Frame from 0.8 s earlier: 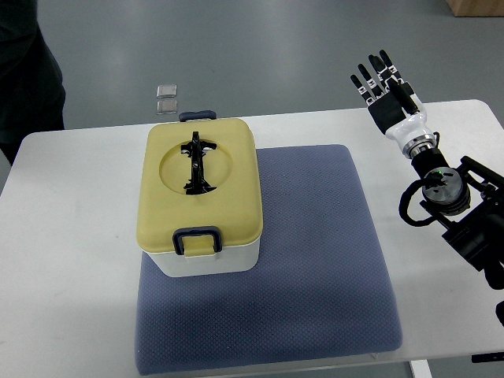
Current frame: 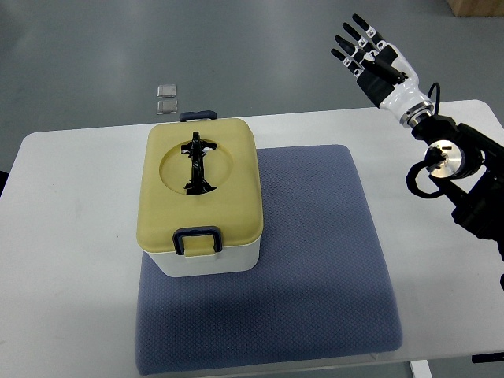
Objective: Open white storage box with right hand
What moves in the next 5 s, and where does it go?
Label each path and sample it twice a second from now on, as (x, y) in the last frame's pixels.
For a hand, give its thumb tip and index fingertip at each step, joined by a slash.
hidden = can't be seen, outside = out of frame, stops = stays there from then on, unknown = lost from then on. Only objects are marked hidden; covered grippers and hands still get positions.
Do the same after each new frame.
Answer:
yellow box lid with black handle: (200, 183) (200, 183) (200, 183) (200, 183) (200, 183) (200, 183) (200, 183) (194, 172) (223, 131) (291, 125) (348, 156)
white and black robot hand: (376, 61)/(354, 16) (331, 88)/(297, 40) (286, 116)/(240, 65) (246, 143)/(192, 89) (226, 156)/(171, 103) (207, 163)/(151, 109) (200, 158)/(155, 130) (199, 143)/(168, 133) (231, 97)/(200, 90) (302, 91)/(273, 86) (360, 124)/(335, 120)

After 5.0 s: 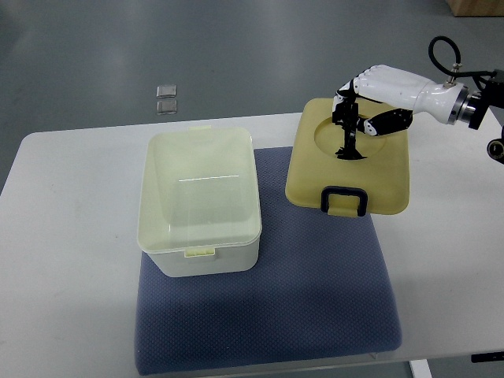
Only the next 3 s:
yellow box lid with black handle: (348, 156) (331, 181) (317, 207) (313, 228) stops
white and black robot hand: (360, 124)/(335, 120) (343, 155)/(318, 149) (327, 184)/(297, 173) (325, 205)/(277, 169) (356, 186)/(313, 139) outside (417, 57)/(387, 26)

